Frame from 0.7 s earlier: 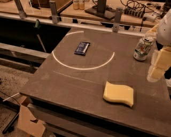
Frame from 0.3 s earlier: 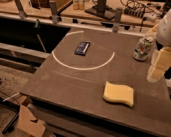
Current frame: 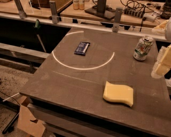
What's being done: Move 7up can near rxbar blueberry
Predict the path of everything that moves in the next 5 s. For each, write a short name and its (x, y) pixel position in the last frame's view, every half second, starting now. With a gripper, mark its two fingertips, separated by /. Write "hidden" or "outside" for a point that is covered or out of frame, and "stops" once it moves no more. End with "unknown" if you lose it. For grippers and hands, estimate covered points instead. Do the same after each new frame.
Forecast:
7up soda can: (143, 48) (143, 48) (143, 48) (143, 48) (143, 48) (143, 48) (143, 49) (142, 49) (137, 44) (129, 38) (118, 32)
robot gripper: (155, 76)/(153, 31) (163, 66)/(167, 29) (165, 62)/(170, 31) (163, 61)/(170, 34) (157, 58)/(170, 36) (148, 54)/(167, 37) (143, 52)/(156, 40) (137, 50)/(145, 42) (131, 45)/(137, 39) (124, 38)/(130, 32) (114, 31)/(120, 25)

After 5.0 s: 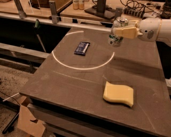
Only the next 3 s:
7up soda can: (118, 32) (110, 36) (101, 40) (94, 44) (92, 44) stops
robot gripper: (114, 31)/(120, 25) (105, 35)/(111, 29) (96, 40)/(101, 34) (89, 43)/(94, 37) (87, 46)/(93, 37) (90, 49)/(100, 35) (103, 53)/(119, 32)

